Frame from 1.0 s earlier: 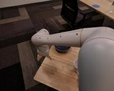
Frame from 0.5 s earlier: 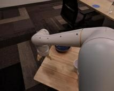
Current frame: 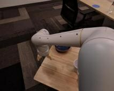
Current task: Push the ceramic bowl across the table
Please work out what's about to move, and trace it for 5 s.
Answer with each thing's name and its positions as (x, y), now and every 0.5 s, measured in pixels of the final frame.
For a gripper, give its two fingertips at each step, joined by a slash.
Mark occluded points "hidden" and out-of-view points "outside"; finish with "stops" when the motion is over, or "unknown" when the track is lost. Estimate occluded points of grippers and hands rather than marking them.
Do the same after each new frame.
robot's right gripper: (40, 61)/(51, 59) (40, 61)/(51, 59) (40, 61)/(51, 59) (40, 61)/(51, 59) (40, 61)/(51, 59) (40, 61)/(51, 59) (40, 61)/(51, 59) (43, 59)/(54, 60) (53, 55)/(63, 56) (53, 54)/(63, 55) (53, 55)/(63, 56)

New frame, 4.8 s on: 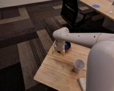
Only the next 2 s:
blue ceramic bowl: (63, 46) (63, 46) (63, 45) (64, 42) (66, 38)
robot's right gripper: (53, 55)/(63, 55) (54, 55)/(64, 56) (56, 53)/(65, 54) (59, 48)/(68, 48) (63, 42)/(72, 42)

